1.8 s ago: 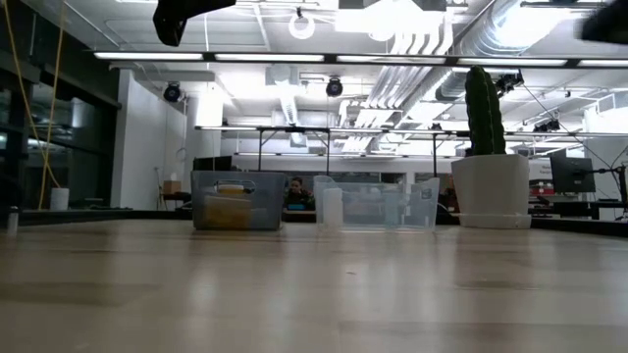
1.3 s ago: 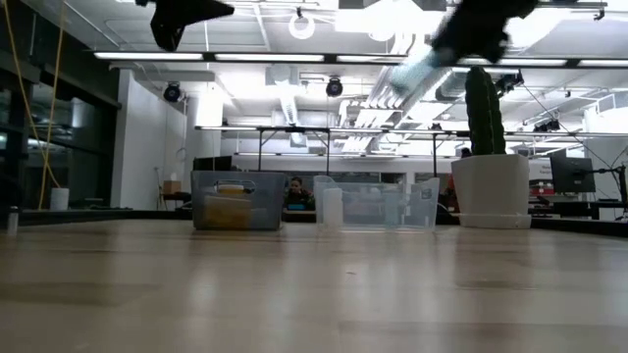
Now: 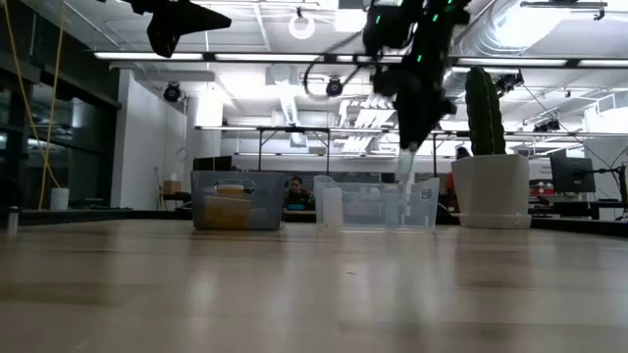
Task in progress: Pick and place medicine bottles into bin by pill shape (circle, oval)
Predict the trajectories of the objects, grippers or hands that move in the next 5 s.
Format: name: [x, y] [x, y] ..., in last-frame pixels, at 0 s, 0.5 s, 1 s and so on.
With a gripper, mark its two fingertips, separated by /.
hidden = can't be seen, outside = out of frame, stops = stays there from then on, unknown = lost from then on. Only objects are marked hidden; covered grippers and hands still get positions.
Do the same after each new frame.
translucent light blue pill box: [405, 164] [405, 188] [404, 205] stops
robot's left gripper: [231, 20]/outside [231, 22]/outside [231, 21]/outside [231, 19]/outside [231, 18]/outside outside outside outside outside outside outside
robot's right gripper: [406, 149]/[412, 151] [404, 193]/[414, 192] [390, 146]/[401, 148] [381, 25]/[381, 49] [385, 18]/[384, 44] [386, 19]/[384, 44] [387, 25]/[385, 50] [389, 33]/[388, 58] [390, 38]/[390, 63] stops

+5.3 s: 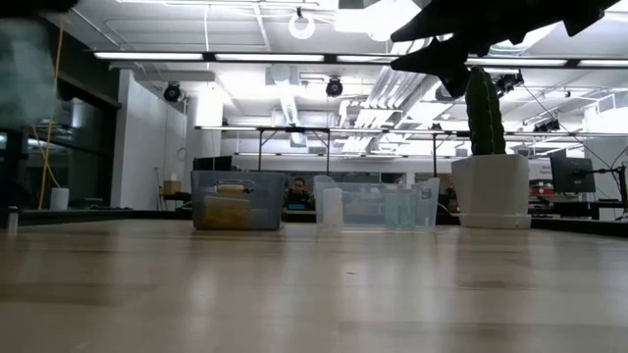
translucent light blue pill box: [22, 71] [127, 47] [232, 24] [317, 12] [325, 50] [332, 88] [352, 155] [346, 180] [340, 202] [339, 208] [339, 208]
robot's left gripper: outside [221, 6]/outside outside [295, 13]/outside [295, 17]/[298, 1] [315, 70]/[319, 63] [353, 143]/[356, 142] [341, 169]/[344, 171] [337, 173]/[341, 175] [335, 105]/[342, 102] outside
robot's right gripper: [390, 40]/[390, 65] [386, 31]/[387, 57] [384, 15]/[383, 42] [384, 10]/[382, 38] [384, 12]/[382, 39] outside/[379, 25] [380, 0]/[379, 27] [380, 10]/[380, 36] stops

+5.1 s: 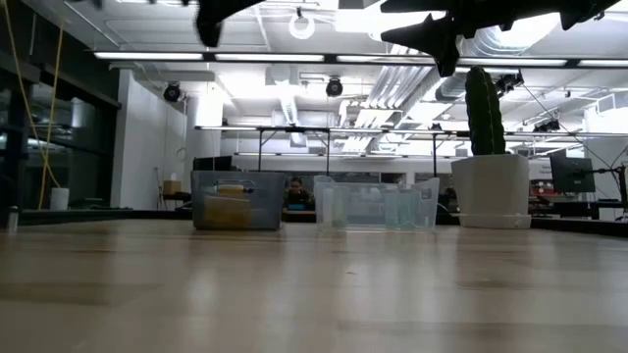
robot's left gripper: outside [235, 2]/outside outside outside outside outside outside outside [235, 7]/outside stops
robot's right gripper: [380, 10]/[380, 35] [380, 10]/[380, 35] outside/[449, 19] outside outside outside outside [451, 39]/[462, 62] outside/[325, 10] stops

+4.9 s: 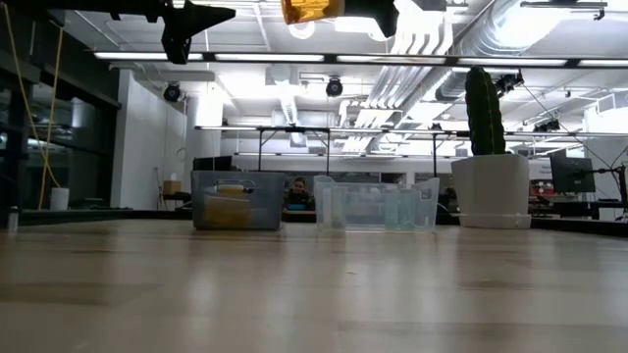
amber pill bottle with white cap: [312, 5] [312, 8] [313, 12] [303, 45] [280, 125] [268, 163] [264, 176] [261, 185] stops
robot's left gripper: [235, 10]/outside [235, 10]/outside [235, 11]/outside [235, 10]/outside outside outside outside outside outside outside outside
robot's right gripper: outside/[325, 10] outside/[325, 11] outside/[326, 12] [314, 17]/[323, 38] [283, 110]/[297, 121] [269, 150]/[284, 160] [268, 149]/[284, 160] [262, 137]/[287, 156] [339, 68]/[356, 91] outside/[396, 18] outside/[395, 4]

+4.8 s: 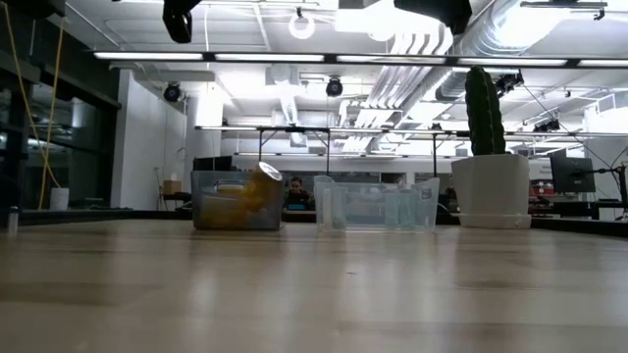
robot's left gripper: outside outside [182, 19]/[181, 18] [167, 84]/[167, 84] [160, 89]/[160, 89] stops
robot's right gripper: outside/[395, 2] outside/[395, 3] outside/[395, 5] outside/[395, 1] outside [464, 14]/[464, 14] [500, 38]/[500, 38] [497, 85]/[497, 85] stops

